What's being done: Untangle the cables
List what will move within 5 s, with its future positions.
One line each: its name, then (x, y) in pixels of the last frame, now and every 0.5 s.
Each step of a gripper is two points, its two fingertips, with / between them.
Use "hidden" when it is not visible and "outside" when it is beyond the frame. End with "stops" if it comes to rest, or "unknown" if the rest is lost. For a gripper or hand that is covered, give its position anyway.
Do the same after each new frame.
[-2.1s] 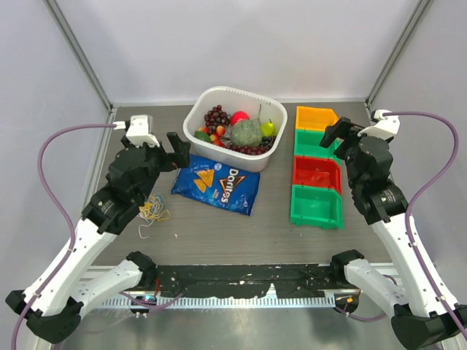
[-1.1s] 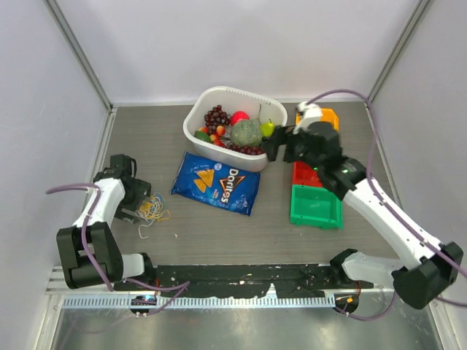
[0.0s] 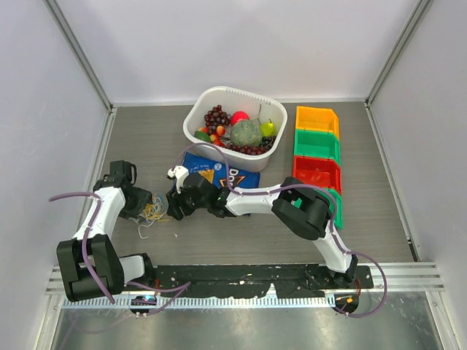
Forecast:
yellow cable: (153, 210) (153, 210) (158, 208) (165, 196) (187, 188) (214, 185) (256, 183) (256, 188) (243, 190) (245, 186) (264, 177)
white cable: (148, 215) (148, 215) (148, 215) (148, 214) (148, 214) (148, 214) (160, 217) (176, 215) stops
blue cable: (156, 205) (156, 205) (155, 204) (155, 203) (155, 203) (155, 204) (162, 210) (175, 209) stops
thin orange cable: (150, 210) (150, 210) (150, 210) (150, 209) (148, 208) (147, 209) (150, 210) (164, 206) (168, 205) (169, 208) (172, 211)
robot's left gripper: (143, 219)/(149, 204) (144, 218)/(150, 205) (144, 218)/(149, 207) (143, 217)/(146, 209) (144, 215)/(145, 211) (143, 215)/(145, 211) (140, 217)/(142, 210) (144, 205)/(150, 190) (142, 194)/(153, 175) (196, 204)/(209, 196) (192, 212)/(203, 200)
robot's right gripper: (168, 214)/(178, 205) (168, 216)/(171, 213) (173, 204)/(173, 204) (190, 176)/(190, 176) (235, 163)/(235, 163) (290, 156)/(290, 156) (344, 147)/(344, 147) (357, 134)/(357, 134) (302, 138)/(302, 138) (297, 140)/(297, 140) (327, 132)/(327, 132)

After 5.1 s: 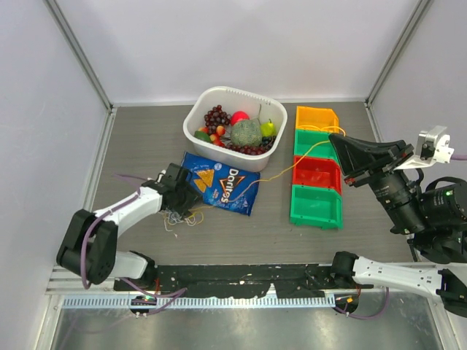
yellow cable: (266, 176) (291, 169) (314, 173) (312, 181) (308, 195) (277, 204) (215, 208) (207, 218) (207, 221) (207, 221) (208, 216)
white cable: (176, 216) (158, 214) (148, 211) (144, 212) (139, 212) (139, 212) (143, 211) stops
blue cable: (177, 211) hidden (154, 200) (150, 203) hidden hidden (138, 206) stops
thin orange cable: (172, 211) (168, 219) hidden (149, 211) (143, 212) (143, 211) (148, 210) stops
robot's left gripper: (191, 212)/(201, 200) (165, 214)/(172, 202) (148, 217)/(155, 203) (143, 218)/(150, 204) (139, 219)/(145, 205) (137, 217)/(145, 197) (139, 198)/(150, 181) (147, 207)/(157, 190) (151, 210)/(160, 193) (151, 210)/(160, 193) (150, 214)/(158, 197)
robot's right gripper: (328, 132)/(328, 132) (404, 124)/(404, 124) (464, 121)/(464, 121) outside outside outside (229, 176)/(229, 176) (204, 216)/(204, 216) (194, 217)/(203, 214) (192, 220)/(200, 216) (197, 214)/(197, 214)

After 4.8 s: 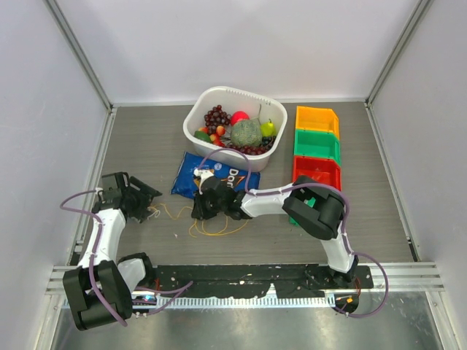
yellow cable: (207, 221) (209, 208) (238, 187) (292, 165) (310, 170) (305, 162) (322, 182) (320, 181) (317, 192) (317, 194) (315, 206)
robot's left gripper: (150, 211)/(159, 194) (149, 217)/(156, 203) (145, 216)/(152, 202) (150, 206)/(160, 188) (155, 199)/(166, 182) (162, 194)/(174, 179) stops
robot's right gripper: (193, 216)/(195, 215) (206, 200)/(206, 200) (242, 165)/(242, 165) (294, 141)/(294, 141) (316, 144)/(316, 144) (313, 143)/(313, 143) (321, 161)/(321, 161) (321, 161)/(322, 161) (319, 171)/(319, 171) (319, 172)/(319, 172) (321, 187)/(321, 187)

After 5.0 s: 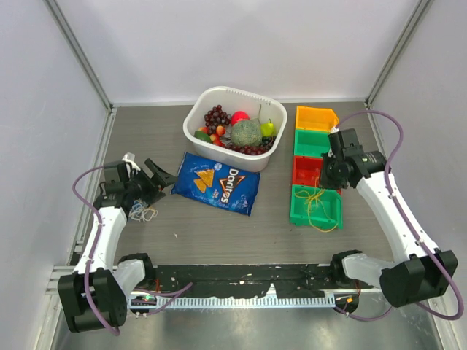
yellow cable: (315, 206) (315, 207) (316, 216) (317, 222) (316, 217) (315, 213) (315, 212) (315, 212) (316, 213) (315, 208) (314, 207)
robot's right gripper: (320, 187)/(320, 187) (313, 188)/(313, 188) (307, 193)/(307, 193) (310, 205)/(310, 205) (313, 206)/(314, 206) (308, 195)/(323, 201) (296, 207)/(315, 209) (298, 214)/(307, 215) (298, 209)/(303, 209) (301, 203)/(301, 203) (299, 188)/(299, 188)

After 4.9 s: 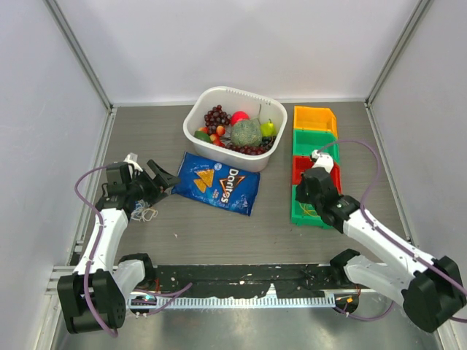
white cable: (143, 214) (143, 214) (143, 214) (143, 214) (143, 214) (143, 214) (143, 214) (143, 214) (153, 216) (175, 219) (182, 218)
blue cable: (138, 209) (138, 209) (138, 209) (138, 209) (138, 209) (138, 209) (139, 204) hidden hidden hidden (180, 213)
thin orange cable: (147, 214) (147, 214) (147, 214) (147, 214) (147, 214) (147, 214) hidden (148, 213) (159, 216) (181, 220) (188, 219)
robot's left gripper: (167, 193)/(179, 179) (167, 193)/(179, 180) (167, 193)/(180, 180) (163, 192)/(176, 178) (139, 201)/(156, 181) (140, 212)/(153, 194) (155, 216)/(156, 213) (135, 217)/(147, 193) (159, 220)/(159, 220) (193, 220)/(194, 220) (171, 206)/(188, 194)
robot's right gripper: (299, 188)/(299, 188) (301, 194)/(301, 194) (306, 203)/(306, 203) (300, 196)/(300, 196) (294, 183)/(308, 185) (239, 197)/(251, 193) (204, 209)/(213, 204) (201, 207)/(211, 202) (203, 207)/(212, 202) (215, 202)/(224, 198) (202, 215)/(210, 210)

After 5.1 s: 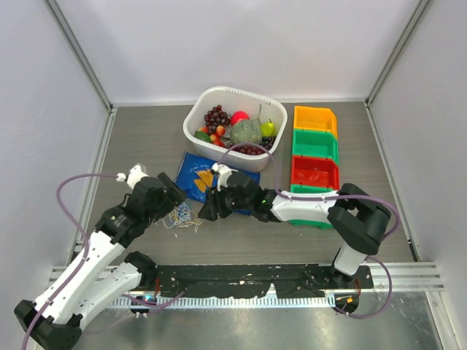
white cable: (182, 218) (182, 218) (182, 218) (181, 217) (180, 217) (173, 215) (157, 186) (155, 196) (158, 204) (156, 205) (154, 188)
blue cable: (180, 213) (180, 213) (180, 213) (179, 213) (177, 212) (168, 211) (151, 183) (154, 193) (160, 200) (154, 201) (171, 216)
thin orange cable: (187, 219) (187, 219) (185, 217) (184, 217) (183, 217) (177, 214) (177, 201) (158, 215) (146, 220) (151, 218) (158, 220)
robot's left gripper: (166, 206)/(183, 192) (152, 231)/(161, 218) (158, 226)/(168, 210) (153, 225)/(164, 207) (160, 217)/(161, 216) (155, 198)/(155, 198) (124, 144)/(124, 144) (132, 148)/(132, 148) (145, 165)/(145, 165) (152, 164)/(152, 164) (126, 129)/(126, 129)
robot's right gripper: (199, 216)/(207, 211) (192, 217)/(200, 213) (190, 222)/(198, 217) (189, 222)/(197, 218) (185, 223)/(192, 218) (182, 217)/(188, 213) (185, 215)/(187, 214) (182, 207)/(193, 200) (155, 186)/(163, 180) (151, 189)/(156, 186) (164, 207)/(170, 203)

